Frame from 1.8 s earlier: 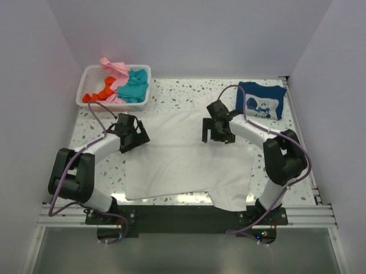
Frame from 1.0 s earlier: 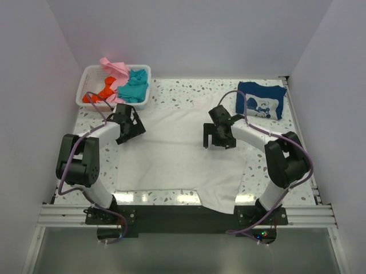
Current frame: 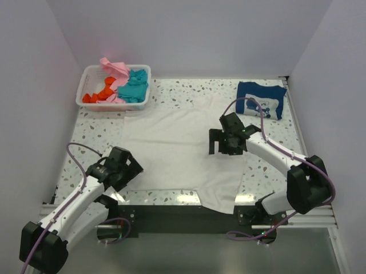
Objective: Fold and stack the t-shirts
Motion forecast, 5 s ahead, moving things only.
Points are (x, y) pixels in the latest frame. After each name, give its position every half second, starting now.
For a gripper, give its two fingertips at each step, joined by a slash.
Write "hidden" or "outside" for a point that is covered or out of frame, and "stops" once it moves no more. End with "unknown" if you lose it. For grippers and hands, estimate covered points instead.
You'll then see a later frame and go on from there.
robot's left gripper: (126, 184)/(142, 171) (125, 191)/(140, 176) (126, 195)/(140, 179) (127, 192)/(138, 179) (129, 186)/(131, 182) (130, 182)/(130, 182) stops
robot's right gripper: (210, 153)/(229, 154) (209, 155)/(228, 155) (209, 157)/(227, 156) (210, 155)/(228, 154) (211, 156)/(229, 155) (214, 162)/(232, 159) (212, 201)/(229, 191) (215, 210)/(225, 203) (220, 207)/(221, 207) (222, 210)/(222, 209) (222, 214)/(222, 214)

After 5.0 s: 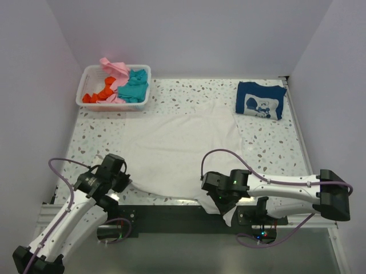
white t-shirt: (185, 156) (185, 155) (185, 149) (185, 146) (185, 144) (184, 143) (184, 142) (183, 141) stops
robot's left gripper: (130, 181)/(130, 181) (130, 182)/(130, 182) (130, 171)/(130, 171) (130, 163)/(130, 163) (129, 159)/(129, 159) (129, 156)/(129, 156) (132, 155)/(132, 155) (133, 150)/(133, 150) (129, 144)/(138, 135) (125, 141)/(138, 127) (126, 144)/(140, 131)
robot's right gripper: (222, 214)/(222, 214) (220, 200)/(221, 200) (217, 175)/(217, 175) (221, 165)/(221, 165) (219, 160)/(219, 160) (217, 152)/(217, 152) (216, 146)/(216, 146) (215, 142)/(215, 142) (214, 140)/(215, 140) (214, 137)/(214, 137) (215, 133)/(218, 131)

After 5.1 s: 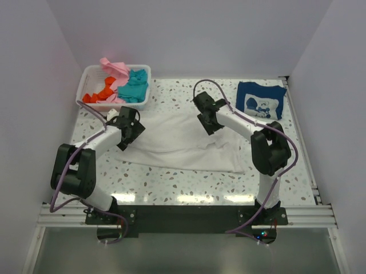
robot's left gripper: (127, 145)/(140, 132) (128, 136)/(140, 123) (127, 134)/(139, 120) (116, 139)/(129, 124) (118, 145)/(132, 131) (119, 151)/(133, 137) (111, 154)/(126, 140) (122, 153)/(137, 141) (122, 159)/(138, 148) (118, 169)/(135, 158) (122, 157)/(138, 145)
robot's right gripper: (214, 132)/(221, 127) (212, 137)/(231, 130) (201, 154)/(218, 149) (192, 144)/(208, 139) (191, 127)/(209, 122) (191, 149)/(207, 144) (175, 141)/(190, 135) (198, 147)/(217, 142) (215, 163)/(234, 160) (217, 168)/(236, 166) (212, 160)/(230, 158)

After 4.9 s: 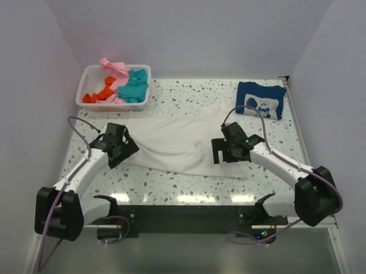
white t-shirt: (185, 143) (184, 145) (182, 151) (180, 159) stops
robot's left gripper: (119, 163)/(136, 151) (134, 147)/(149, 137) (126, 161)/(141, 150) (120, 174)/(135, 161) (118, 167)/(133, 154) (124, 164)/(139, 151) (122, 162)/(136, 150) (115, 145)/(130, 132) (111, 142)/(123, 131) (113, 139)/(122, 131) (115, 136)/(120, 131)
robot's right gripper: (215, 162)/(234, 160) (207, 162)/(224, 160) (209, 166)/(226, 165) (214, 175)/(232, 176) (212, 165)/(231, 166) (206, 163)/(224, 164) (209, 160)/(227, 161) (207, 143)/(226, 144) (216, 143)/(235, 143) (218, 146)/(237, 146) (218, 147)/(238, 147)

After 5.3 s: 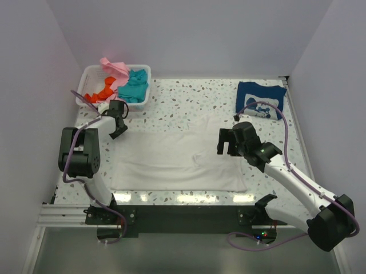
white t-shirt: (180, 159) (180, 159) (180, 159) (180, 159) (180, 159) (180, 159) (180, 159) (180, 160) (181, 162) (180, 164) (180, 166)
robot's left gripper: (115, 135)/(120, 131) (117, 132)/(118, 131) (119, 133)/(119, 133) (122, 131)/(122, 131) (122, 131)/(122, 131) (122, 130)/(122, 130) (122, 130)/(122, 130) (120, 129)/(120, 129) (118, 132)/(118, 132) (114, 138)/(114, 138) (113, 139)/(113, 139)
robot's right gripper: (218, 147)/(238, 148) (218, 147)/(238, 148) (210, 132)/(230, 132) (203, 113)/(221, 114) (203, 112)/(217, 112) (209, 114)/(216, 114) (214, 114)/(214, 114) (216, 114)/(216, 114) (224, 119)/(224, 119) (229, 132)/(229, 132) (228, 151)/(229, 151)

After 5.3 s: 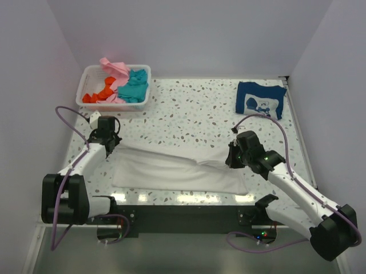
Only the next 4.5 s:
white t-shirt: (180, 168) (180, 168) (180, 168) (180, 168) (180, 165) (181, 154) (182, 149) (184, 145) (188, 146) (190, 146)
robot's left gripper: (113, 141)/(113, 141) (112, 142)/(112, 142) (101, 153)/(116, 140) (117, 148)/(132, 136) (120, 154)/(134, 143) (126, 161)/(141, 150) (134, 169)/(147, 157) (148, 179)/(161, 167) (166, 194)/(182, 185) (162, 187)/(181, 180)
robot's right gripper: (226, 162)/(226, 162) (221, 170)/(222, 170) (210, 182)/(227, 178) (205, 173)/(223, 170) (213, 163)/(231, 166) (207, 130)/(224, 134) (198, 110)/(213, 112) (191, 102)/(205, 103) (187, 98)/(200, 100) (187, 97)/(200, 98)

